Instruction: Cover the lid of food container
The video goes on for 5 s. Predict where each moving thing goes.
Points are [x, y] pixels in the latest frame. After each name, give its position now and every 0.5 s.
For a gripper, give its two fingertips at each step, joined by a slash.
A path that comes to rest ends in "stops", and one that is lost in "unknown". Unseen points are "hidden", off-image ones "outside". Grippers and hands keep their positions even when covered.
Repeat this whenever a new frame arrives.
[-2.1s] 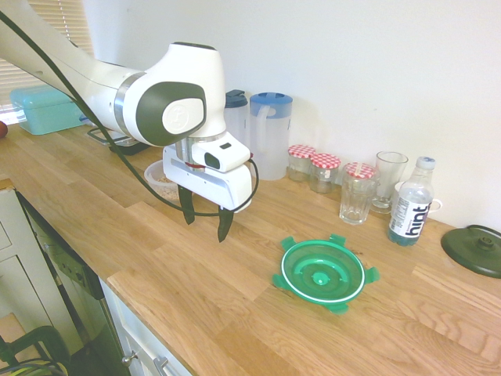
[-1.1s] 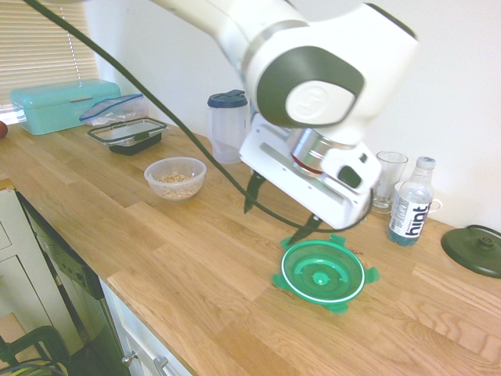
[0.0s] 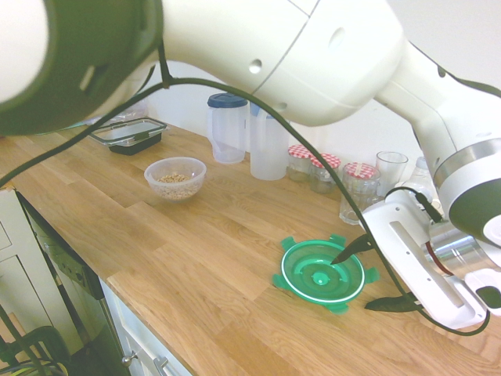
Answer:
green plastic lid: [323, 273] [323, 273] [322, 272] [320, 271] [316, 270] [317, 261] [313, 230] [290, 176] [249, 141] [228, 123] [207, 116]
robot gripper: [331, 263]/[365, 307] [324, 254]/[353, 295] [321, 259]/[347, 297] [320, 273]/[342, 299] [320, 283]/[337, 298] [324, 278]/[340, 288] [323, 241]/[339, 248] [303, 169]/[316, 176] [250, 120]/[263, 124] [223, 98]/[234, 97] [196, 96]/[203, 90]

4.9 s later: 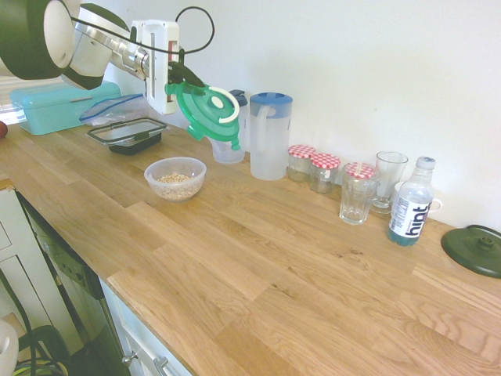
green plastic lid: [208, 114] [196, 134] [176, 144] [167, 147] [168, 149] [172, 152] [175, 156] [173, 160] [171, 164] [169, 168] [169, 168]
robot gripper: [197, 92]/[205, 86] [184, 116]/[193, 111] [163, 128]/[172, 123] [154, 132]/[162, 127] [156, 133]/[163, 128] [159, 137]/[167, 132] [162, 141]/[170, 136] [154, 149]/[163, 138] [144, 157]/[154, 139] [135, 164]/[146, 140] [131, 140]/[149, 127]

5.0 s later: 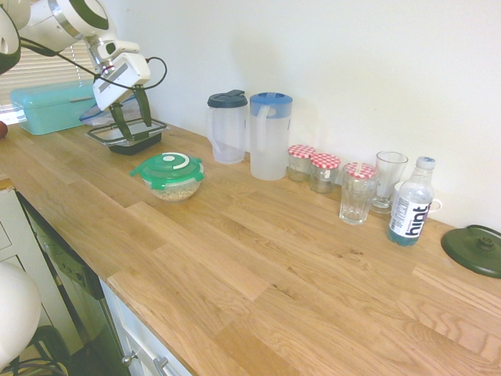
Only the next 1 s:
robot gripper: [131, 140]/[149, 127] [158, 142]/[184, 139] [185, 145]/[219, 150]

